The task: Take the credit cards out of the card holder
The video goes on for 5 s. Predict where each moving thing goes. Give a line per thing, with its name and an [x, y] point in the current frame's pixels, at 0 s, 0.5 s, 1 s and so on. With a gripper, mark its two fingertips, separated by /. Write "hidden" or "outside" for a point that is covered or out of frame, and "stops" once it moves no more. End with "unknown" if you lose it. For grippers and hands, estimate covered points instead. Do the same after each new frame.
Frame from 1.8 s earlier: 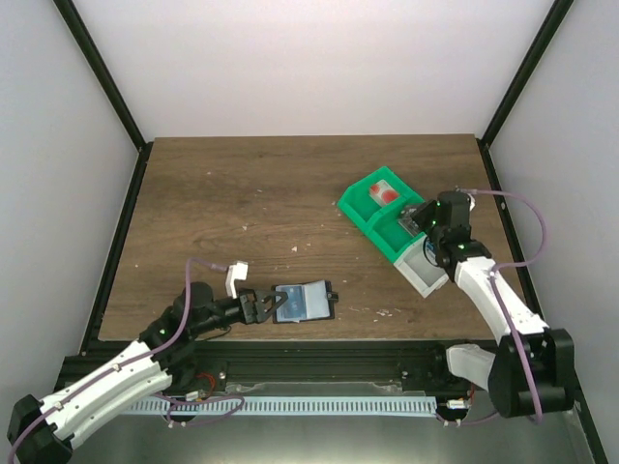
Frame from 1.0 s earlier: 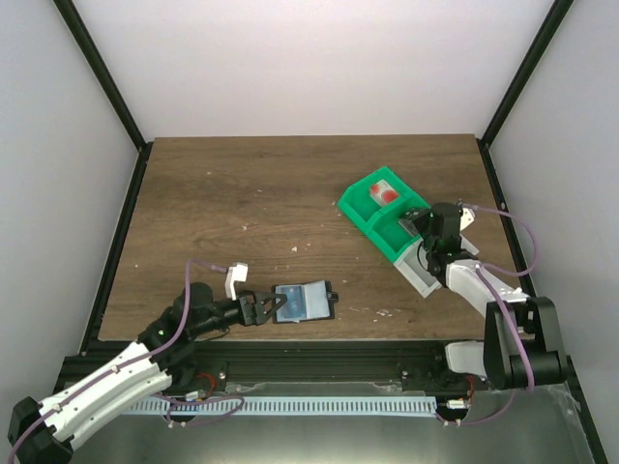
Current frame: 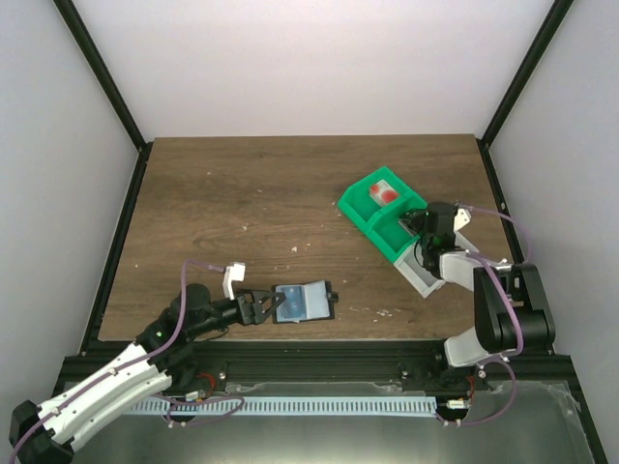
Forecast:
robot's left gripper: [270, 293]/[284, 296] [269, 293]/[284, 296] [268, 293]/[284, 296] [269, 293]/[284, 296] [268, 292]/[283, 296] [268, 293]/[284, 296] [266, 296]/[285, 295] [272, 296]/[285, 293] [275, 299]/[287, 294] [276, 303]/[287, 296] [279, 302]/[291, 295]
robot's right gripper: [427, 212]/[427, 212] [427, 208]/[428, 209] [431, 208]/[432, 210] [415, 189]/[415, 190] [412, 217]/[412, 217] [415, 215]/[415, 215] [399, 214]/[404, 216] [349, 265]/[354, 266] [311, 301]/[317, 301] [302, 306]/[307, 306] [305, 306]/[305, 306]

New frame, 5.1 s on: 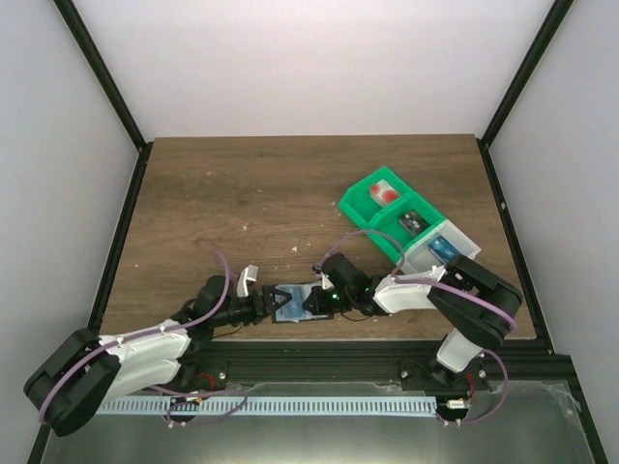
blue credit card: [292, 302] [292, 302] [293, 301] [299, 299] [309, 299] stops
robot's left gripper: [280, 303]/[291, 296] [283, 305]/[295, 296] [288, 302]/[296, 298] [297, 299]/[304, 294] [305, 300]/[311, 296] [304, 299]/[310, 295] [300, 300]/[307, 295] [300, 302]/[307, 298] stops
robot's right gripper: [305, 306]/[305, 306] [305, 306]/[305, 306] [305, 306]/[305, 306] [309, 305]/[312, 305] [326, 291]/[330, 291] [329, 290]/[333, 289] [318, 298]/[322, 298] stops

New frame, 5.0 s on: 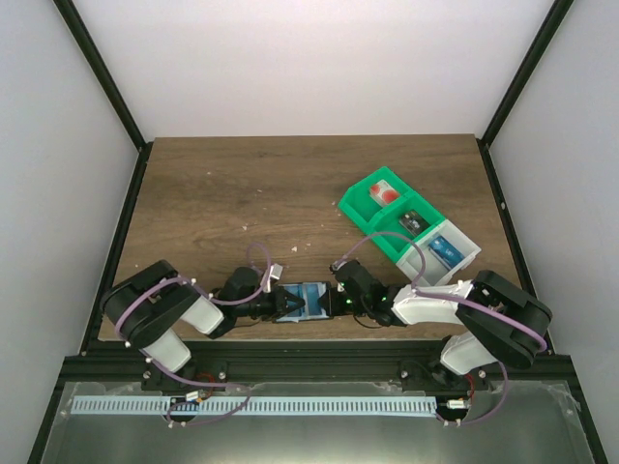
blue credit card: [312, 300] [301, 299] [287, 277] [287, 268] [287, 260] [291, 257] [294, 255] [330, 244] [386, 224] [436, 222] [446, 243]
robot's left gripper: [304, 301]/[304, 301] [295, 300]/[295, 300] [282, 281]/[282, 281] [280, 273]/[280, 273] [279, 266]/[279, 266] [282, 275]/[282, 275] [279, 277]/[286, 263] [274, 273]/[290, 266] [271, 272]/[290, 268] [274, 271]/[296, 271] [271, 274]/[293, 278]
robot's right gripper: [320, 301]/[322, 301] [320, 301]/[322, 301] [324, 291]/[327, 290] [312, 287]/[317, 277] [303, 288]/[308, 272] [297, 283]/[299, 278] [307, 269]/[307, 269] [343, 243]/[343, 243] [397, 226]/[397, 226] [448, 220]/[448, 220] [469, 228]/[469, 228]

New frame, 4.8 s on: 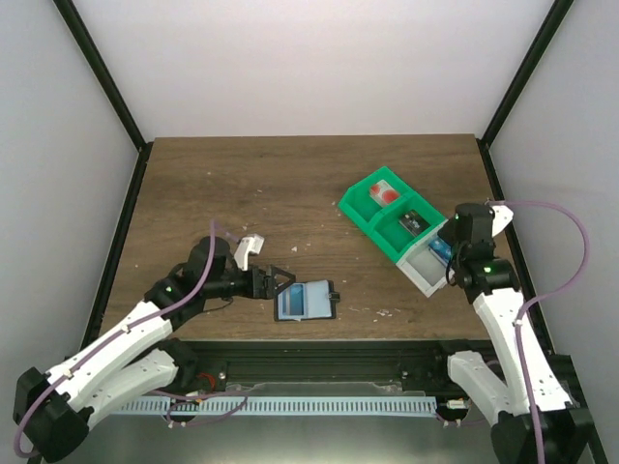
robot's left gripper: [272, 275]/[294, 278] [271, 273]/[292, 277] [270, 272]/[292, 276] [268, 271]/[290, 275] [267, 270]/[290, 275] [267, 270]/[290, 275] [267, 270]/[290, 275] [270, 275]/[290, 277] [279, 285]/[283, 284] [280, 297]/[280, 297] [283, 303]/[283, 303]
robot's right gripper: [466, 222]/[466, 222] [463, 232]/[463, 232] [454, 238]/[454, 238] [451, 236]/[451, 236] [454, 240]/[456, 241] [459, 241]/[463, 245] [461, 241]/[468, 248] [433, 222]/[440, 228] [366, 250]/[372, 253] [323, 283]/[329, 284] [308, 297]/[314, 297]

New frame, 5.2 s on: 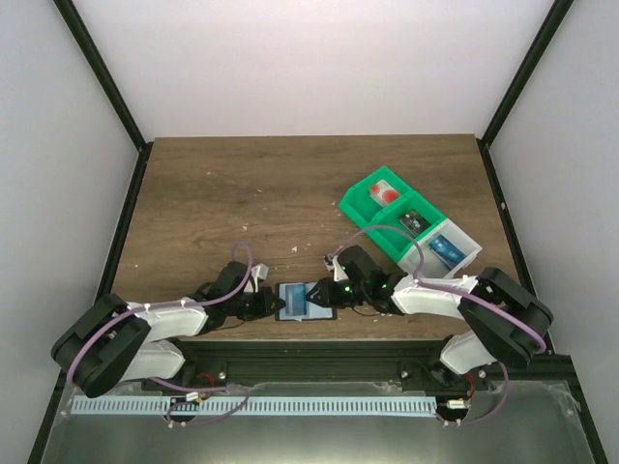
blue VIP credit card: [296, 300] [296, 300] [296, 300] [296, 300] [296, 300] [294, 300] [298, 298] [310, 293] [322, 286] [320, 268] [310, 269]
robot's left gripper: [284, 303]/[284, 303] [284, 304]/[284, 304] [284, 304]/[284, 304] [284, 304]/[284, 304] [284, 304]/[284, 304] [283, 304]/[283, 304] [282, 305]/[282, 305] [282, 305]/[282, 305] [279, 304]/[287, 301] [281, 283]/[294, 275] [282, 278]/[285, 265]
robot's right gripper: [307, 297]/[313, 298] [306, 299]/[311, 299] [304, 299]/[308, 299] [304, 300]/[307, 300] [304, 301]/[306, 301] [303, 300]/[303, 300] [307, 299]/[307, 299] [316, 297]/[316, 297] [329, 287]/[329, 287] [328, 267]/[328, 267] [320, 276]/[320, 276]

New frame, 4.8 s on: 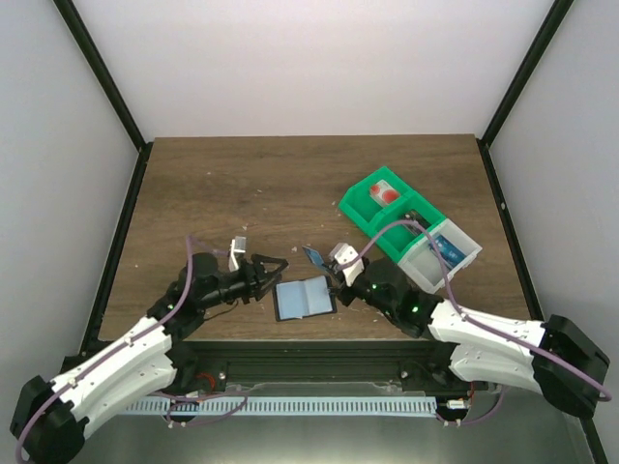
blue VIP credit card: [314, 257] [305, 282] [304, 280] [302, 278] [300, 277] [301, 283] [300, 283] [299, 284] [298, 286] [316, 265] [343, 240]
robot's left gripper: [281, 274]/[286, 262] [288, 286]/[289, 273] [286, 289]/[285, 281] [287, 285]/[287, 285] [286, 284]/[286, 284] [285, 291]/[285, 291] [284, 291]/[284, 291] [283, 292]/[283, 292] [283, 293]/[283, 293] [280, 288]/[282, 289] [274, 277]/[288, 275]
robot's right gripper: [324, 264]/[324, 264] [309, 288]/[309, 288] [306, 290]/[306, 290] [306, 299]/[310, 289] [314, 274]/[326, 261] [321, 279]/[328, 274] [319, 290]/[321, 287] [319, 287]/[319, 286] [316, 283]/[316, 283] [325, 272]/[325, 272] [360, 242]/[360, 242]

